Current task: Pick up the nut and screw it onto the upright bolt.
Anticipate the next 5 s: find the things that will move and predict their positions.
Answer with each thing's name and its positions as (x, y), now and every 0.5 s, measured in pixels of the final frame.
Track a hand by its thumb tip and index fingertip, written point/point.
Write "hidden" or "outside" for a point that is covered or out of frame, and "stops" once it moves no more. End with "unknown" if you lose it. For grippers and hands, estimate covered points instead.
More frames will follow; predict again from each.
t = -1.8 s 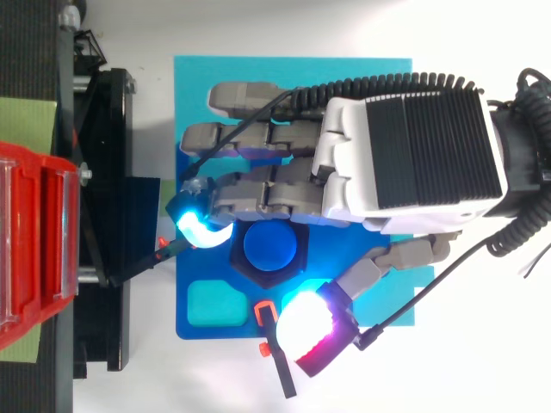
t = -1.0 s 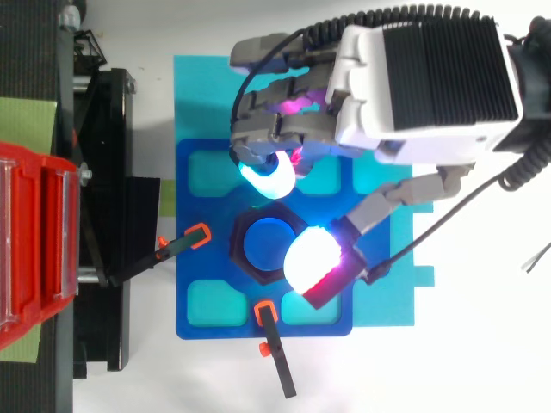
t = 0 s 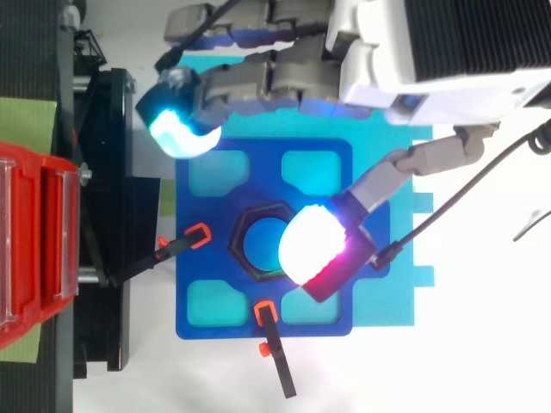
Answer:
five-fingered robot hand: (297, 251)/(184, 145) (291, 303)/(190, 211) (290, 327)/(208, 242) (296, 296)/(221, 212) (303, 254)/(232, 169) (303, 248)/(229, 160) (291, 299)/(207, 202) (285, 321)/(203, 221) (285, 324)/(210, 226) (284, 327)/(218, 231) (283, 315)/(209, 214)

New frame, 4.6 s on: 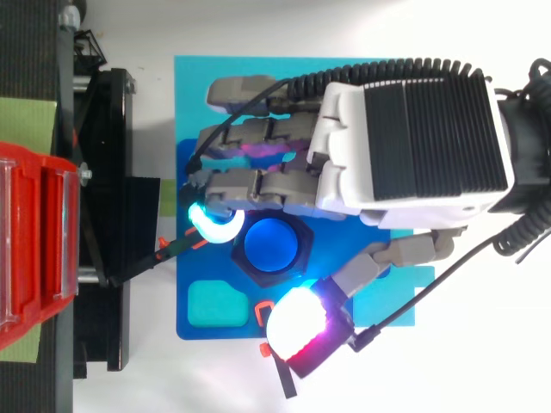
five-fingered robot hand: (284, 328)/(220, 231) (283, 312)/(207, 210) (281, 296)/(194, 188) (280, 305)/(183, 200) (280, 345)/(178, 255) (284, 347)/(190, 260) (292, 320)/(213, 236) (295, 286)/(237, 201) (295, 260)/(248, 178) (283, 300)/(198, 197) (277, 345)/(199, 242)

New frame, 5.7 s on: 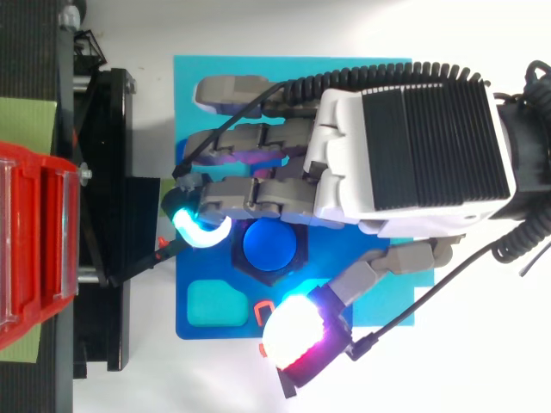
five-fingered robot hand: (282, 336)/(204, 236) (285, 312)/(222, 217) (293, 277)/(255, 196) (296, 270)/(237, 186) (294, 303)/(194, 210) (299, 316)/(199, 236) (299, 309)/(207, 229) (302, 274)/(234, 193) (304, 254)/(239, 170) (301, 289)/(210, 189) (298, 305)/(209, 203)

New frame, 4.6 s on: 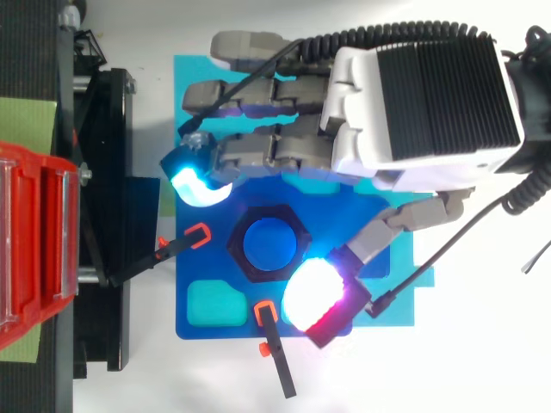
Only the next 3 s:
five-fingered robot hand: (300, 299)/(202, 195) (298, 306)/(211, 205) (295, 313)/(220, 215) (295, 306)/(225, 213) (295, 294)/(231, 207) (295, 283)/(236, 202) (297, 289)/(236, 203)

